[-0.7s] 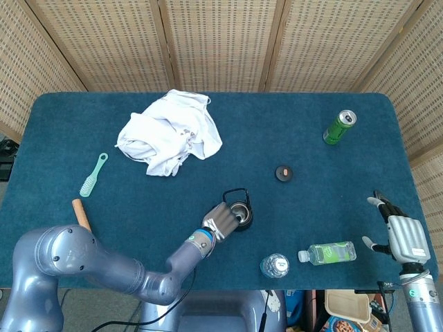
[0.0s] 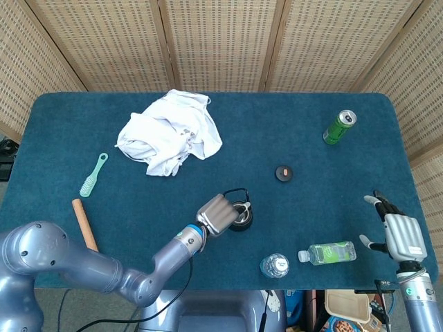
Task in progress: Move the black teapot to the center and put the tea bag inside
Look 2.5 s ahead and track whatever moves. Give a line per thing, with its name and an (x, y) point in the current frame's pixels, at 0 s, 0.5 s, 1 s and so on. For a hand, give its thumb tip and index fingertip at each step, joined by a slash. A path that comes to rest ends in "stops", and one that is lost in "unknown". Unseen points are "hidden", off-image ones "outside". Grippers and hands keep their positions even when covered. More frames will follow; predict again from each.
tea bag with string and white tag: (234, 218) (213, 224) stops
left robot hand: (239, 218)/(248, 204) (215, 207)/(233, 185) (163, 203)/(181, 173) (92, 210)/(96, 174) (49, 227)/(46, 189) (35, 236)/(30, 199)

